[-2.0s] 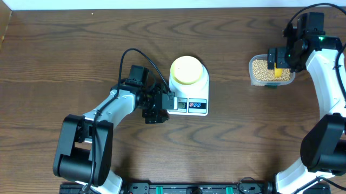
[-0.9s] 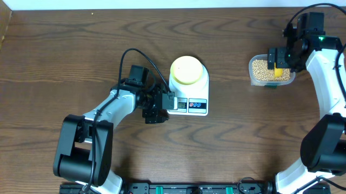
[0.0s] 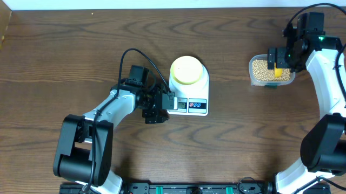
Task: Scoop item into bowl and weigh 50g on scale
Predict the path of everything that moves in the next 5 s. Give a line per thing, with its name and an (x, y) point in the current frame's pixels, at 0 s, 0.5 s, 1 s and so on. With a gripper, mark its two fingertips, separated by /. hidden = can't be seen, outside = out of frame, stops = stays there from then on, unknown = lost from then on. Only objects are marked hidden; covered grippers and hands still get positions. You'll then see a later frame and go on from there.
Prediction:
robot's left gripper: (167, 95)/(166, 119) (167, 95)/(166, 119) (165, 96)/(165, 119) (164, 96)/(164, 119) (163, 95)/(162, 119) (162, 95)/(162, 119) (162, 95)/(162, 119) (162, 95)/(162, 119) (162, 95)/(162, 119) (164, 84)/(164, 109) (164, 85)/(164, 112)

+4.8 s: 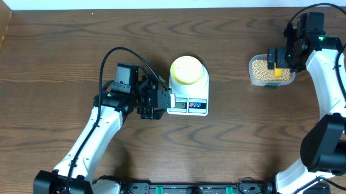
robot's left gripper: (164, 82)/(164, 108) (167, 94)/(167, 120) (173, 98)/(171, 124) (172, 96)/(170, 121) (172, 96)/(170, 122) (172, 98)/(170, 124) (172, 97)/(173, 122) stops
robot's right gripper: (269, 62)/(298, 63) (269, 62)/(298, 63) (269, 62)/(298, 63) (269, 62)/(298, 63) (270, 62)/(298, 63) (269, 62)/(298, 63) (274, 59)/(297, 61) (269, 62)/(283, 63) (273, 64)/(277, 64) (278, 64)/(278, 64) (281, 67)/(281, 67)

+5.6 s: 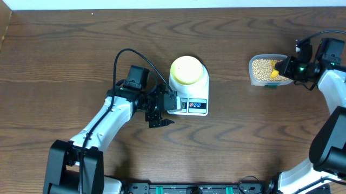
yellow scoop: (275, 70) (284, 69) (293, 68) (285, 65) (278, 61) (258, 57) (230, 54) (203, 59) (193, 61) (195, 62) (196, 61)
robot's right gripper: (276, 66)/(276, 66) (289, 65)/(289, 65) (306, 67)/(306, 67) (304, 66)/(304, 66) (294, 61)/(294, 61) (275, 55)/(275, 55) (239, 50)/(239, 50) (206, 55)/(206, 55) (203, 58)/(203, 58) stops

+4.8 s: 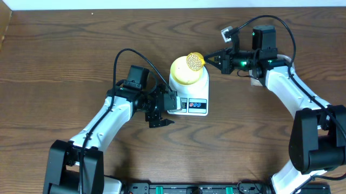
yellow scoop: (196, 61) (196, 61) (198, 60) (196, 58) (190, 57) (192, 50) (200, 40) (240, 55) (280, 70) stops
robot's right gripper: (205, 58)/(205, 58) (203, 59)/(203, 59) (206, 58)/(206, 58) (203, 58)/(203, 58) (198, 56)/(198, 56) (191, 59)/(191, 59) (204, 43)/(204, 43) (257, 52)/(257, 52) (283, 68)/(283, 68) (278, 72)/(278, 72) (277, 70)/(277, 70)

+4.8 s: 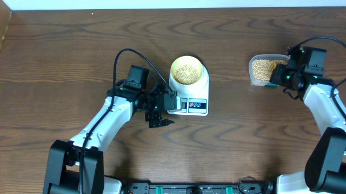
yellow scoop: (276, 68) (280, 71) (284, 69) (283, 64) (265, 58) (244, 53) (214, 53) (196, 58) (195, 57) (194, 56) (191, 58)
robot's right gripper: (274, 72)/(274, 72) (287, 72)/(287, 72) (292, 71)/(292, 71) (291, 67)/(291, 67) (285, 62)/(285, 62) (255, 56)/(255, 56) (221, 55)/(221, 55) (205, 59)/(205, 59) (201, 58)/(201, 58) (201, 58)/(201, 58) (197, 62)/(197, 62)

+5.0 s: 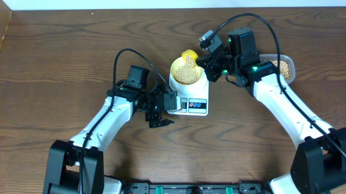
yellow scoop: (191, 58) (185, 59) (186, 56) (200, 40) (230, 39) (201, 37) (194, 23) (208, 4) hidden hidden hidden
robot's right gripper: (197, 62)/(197, 62) (192, 64)/(192, 64) (193, 62)/(193, 62) (208, 44)/(208, 44) (236, 40)/(236, 40) (206, 44)/(206, 44) (200, 27)/(200, 27) (225, 14)/(225, 14) (271, 42)/(271, 42) (274, 61)/(274, 61) (269, 68)/(269, 68)

